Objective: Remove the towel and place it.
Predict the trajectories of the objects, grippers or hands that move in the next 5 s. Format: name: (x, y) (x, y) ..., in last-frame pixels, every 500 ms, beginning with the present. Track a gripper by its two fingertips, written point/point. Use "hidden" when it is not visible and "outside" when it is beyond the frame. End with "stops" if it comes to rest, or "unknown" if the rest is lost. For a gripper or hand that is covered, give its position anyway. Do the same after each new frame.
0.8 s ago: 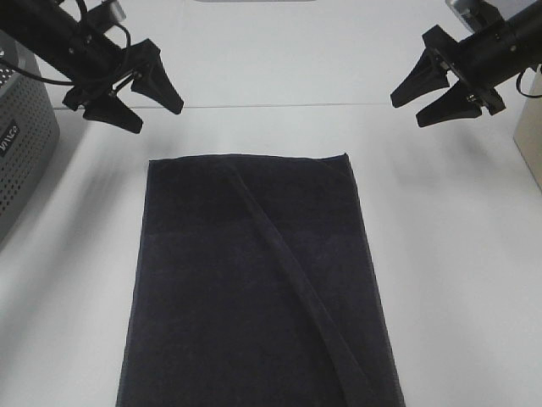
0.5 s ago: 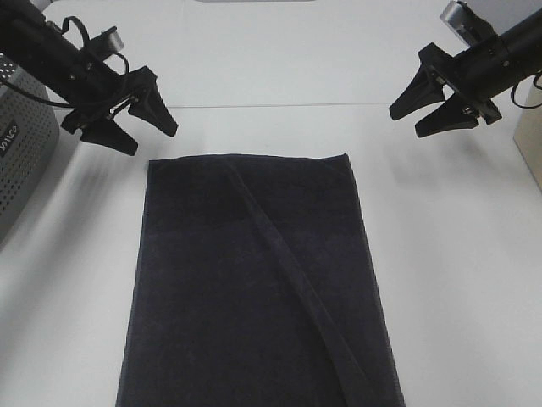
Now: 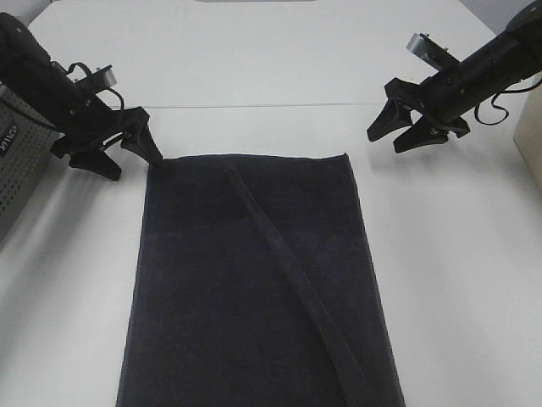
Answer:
dark navy towel: (257, 287) (257, 287) (257, 287) (257, 287) (268, 285) (275, 281) (276, 277) (273, 271) (269, 264) stops
left gripper: (118, 178)/(160, 162) (129, 176)/(170, 161) (147, 175)/(175, 163) (157, 175)/(167, 169) (160, 170)/(164, 165) (171, 155)/(176, 150) (187, 136)/(193, 132) (192, 121)/(198, 117) (194, 107)/(199, 102) (196, 103)/(201, 99) (197, 113)/(202, 108)
right gripper: (369, 139)/(396, 151) (340, 152)/(367, 161) (319, 161)/(342, 168) (327, 163)/(336, 168) (333, 143)/(339, 148) (335, 131)/(341, 137) (339, 133)/(344, 139) (337, 128)/(342, 133) (333, 121)/(337, 126) (331, 119)/(335, 124) (329, 119)/(333, 124)

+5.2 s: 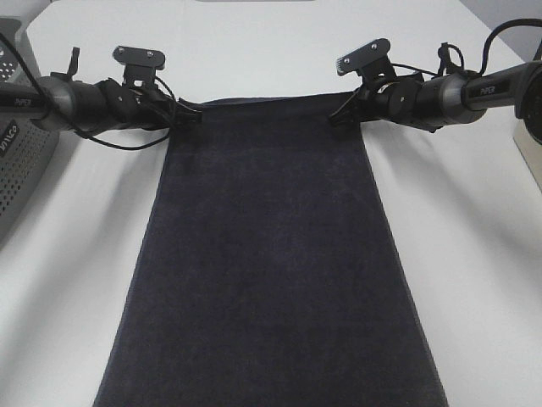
left gripper: (197, 119)/(202, 114) (192, 118)/(196, 112) (180, 89)/(189, 79) (119, 73)/(154, 70) (91, 76)/(138, 78) (32, 72)/(80, 75) outside outside outside outside outside
right gripper: (329, 119)/(333, 125) (331, 118)/(334, 124) (330, 94)/(345, 103) (336, 79)/(364, 82) (359, 87)/(390, 85) (392, 59)/(428, 56) (452, 96)/(497, 95) outside outside outside outside

